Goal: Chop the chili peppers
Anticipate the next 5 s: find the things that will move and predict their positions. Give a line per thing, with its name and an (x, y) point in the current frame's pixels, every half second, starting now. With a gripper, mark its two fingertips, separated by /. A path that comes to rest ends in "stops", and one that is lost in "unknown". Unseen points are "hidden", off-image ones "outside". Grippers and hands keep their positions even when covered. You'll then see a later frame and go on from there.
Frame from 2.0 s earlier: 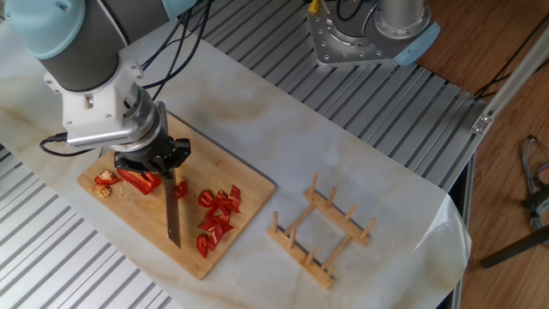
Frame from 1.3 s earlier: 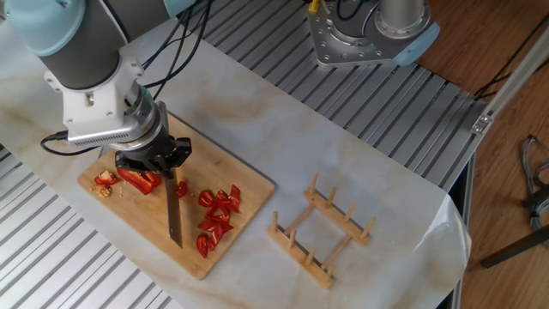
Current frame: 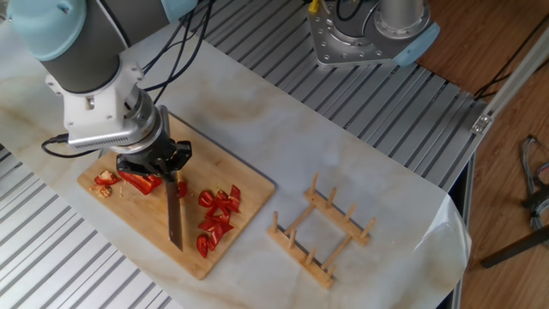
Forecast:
steel kitchen knife: (171, 183) (171, 183) (171, 185) (171, 185) (169, 187) (168, 187) (168, 194) (171, 191) (167, 187) (157, 183) (159, 186)
square red pepper piece: (180, 189) (180, 189) (180, 189) (180, 189) (179, 190) (179, 191) (189, 197) stops
gripper: (172, 178)/(171, 178) (171, 178)/(171, 178) (172, 180)/(171, 180) (171, 182)/(171, 182) (172, 185)/(172, 185) (174, 188)/(173, 188) (175, 192)/(174, 192) (175, 189)/(174, 189) (175, 183)/(174, 183) (158, 176)/(157, 176) (160, 178)/(159, 178)

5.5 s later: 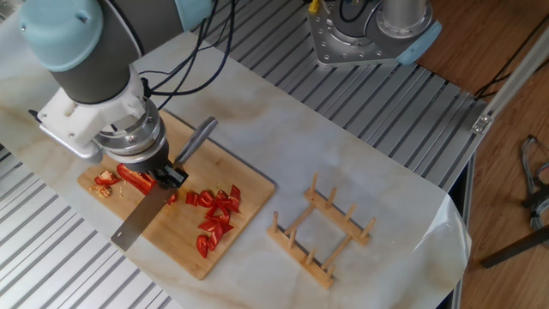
steel kitchen knife: (160, 189) (158, 185) (158, 182) (161, 184) (168, 189) (174, 194) (180, 200) (182, 202) (177, 203) (166, 205) (150, 207)
square red pepper piece: (191, 198) (191, 198) (191, 198) (191, 198) (192, 198) (194, 199) (201, 203) (205, 206) stops
small red pepper piece: (169, 196) (169, 196) (169, 196) (171, 197) (176, 201) (182, 205) (188, 211) (191, 214) stops
gripper: (168, 184)/(168, 183) (166, 181)/(165, 180) (164, 177)/(163, 177) (168, 179)/(167, 178) (175, 183)/(174, 183) (184, 192)/(183, 192) (189, 197)/(189, 196) (192, 200)/(191, 199) (184, 198)/(183, 198) (171, 198)/(171, 198) (155, 201)/(154, 200)

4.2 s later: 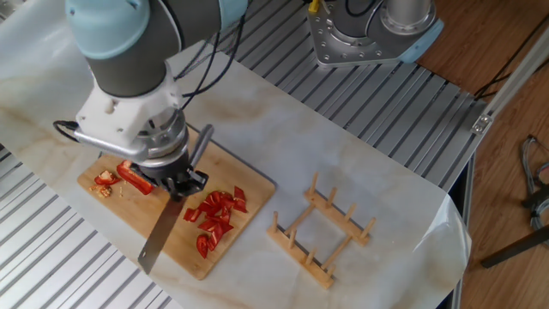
steel kitchen knife: (175, 203) (159, 206) (151, 201) (153, 187) (158, 172) (167, 154) (157, 142) (151, 145) (145, 149) stops
gripper: (181, 197)/(180, 197) (163, 200)/(163, 200) (153, 198)/(152, 197) (156, 180)/(155, 180) (163, 166)/(162, 165) (172, 150)/(171, 150) (158, 135)/(158, 135) (145, 141)/(145, 140) (141, 148)/(140, 148) (146, 148)/(145, 148) (149, 145)/(149, 145)

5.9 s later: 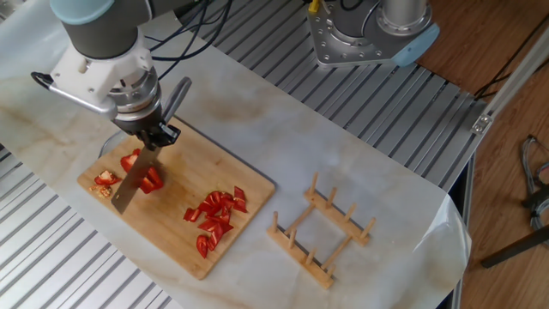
steel kitchen knife: (148, 151) (155, 154) (161, 159) (165, 162) (159, 163) (155, 162) (152, 161) (153, 166) (155, 171) (157, 174) (160, 173)
large red pepper half: (142, 172) (147, 175) (153, 179) (158, 184) (157, 187) (155, 186) (154, 186) (155, 186) (156, 186) stops
gripper: (155, 146)/(154, 146) (161, 149)/(160, 149) (170, 155)/(169, 154) (174, 158)/(173, 158) (166, 157)/(166, 157) (159, 154)/(158, 153) (157, 153)/(156, 153) (161, 160)/(160, 160) (160, 165)/(159, 165) (163, 170)/(163, 169) (167, 168)/(166, 168)

